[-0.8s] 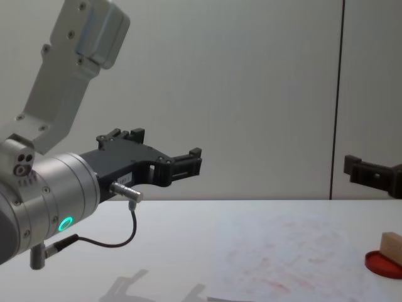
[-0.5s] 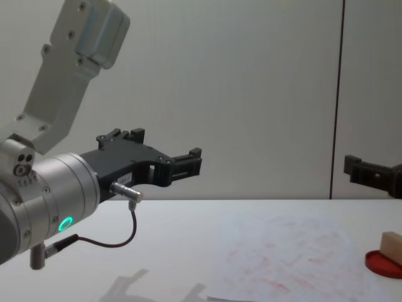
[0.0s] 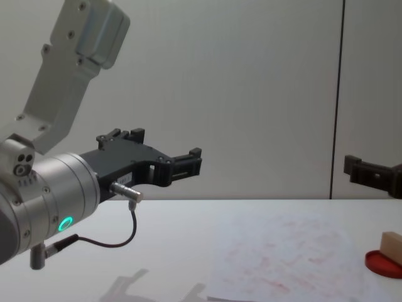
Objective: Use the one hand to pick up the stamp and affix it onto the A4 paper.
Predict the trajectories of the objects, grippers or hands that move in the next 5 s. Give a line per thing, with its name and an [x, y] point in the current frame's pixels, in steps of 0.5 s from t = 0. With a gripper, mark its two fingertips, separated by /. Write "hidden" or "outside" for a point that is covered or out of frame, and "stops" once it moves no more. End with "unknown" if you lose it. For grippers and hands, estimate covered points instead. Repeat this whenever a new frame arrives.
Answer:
wooden stamp: [396, 250] [396, 250] [396, 250] [396, 250] [396, 250] [396, 250] [394, 249] [388, 234] [373, 223] [326, 233] [299, 259]
right gripper: [349, 164]/[401, 151] [365, 165]/[401, 152] [391, 184]/[401, 171] [393, 211]/[401, 198] [379, 243]/[401, 229] [372, 255]/[401, 239] [384, 247]/[401, 243] [381, 231]/[398, 226] [369, 218]/[386, 214] [323, 228]/[340, 223] [297, 253]/[312, 249]

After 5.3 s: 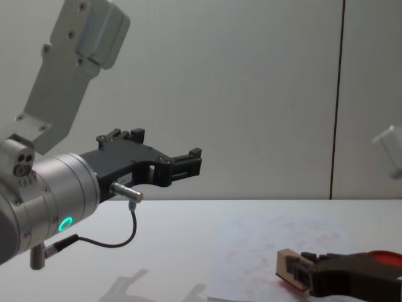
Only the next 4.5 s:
wooden stamp: [293, 269] [290, 275] [290, 270] [305, 240] [351, 203] [386, 213] [393, 231] [394, 245] [395, 250] [395, 250]
right gripper: [290, 264]/[306, 259] [287, 268]/[303, 263] [288, 264]/[303, 259] [304, 235]/[320, 230] [349, 197]/[366, 193] [383, 207]/[399, 203] [390, 226]/[401, 223] [387, 241]/[401, 236] [380, 241]/[401, 231] [375, 230]/[401, 217]

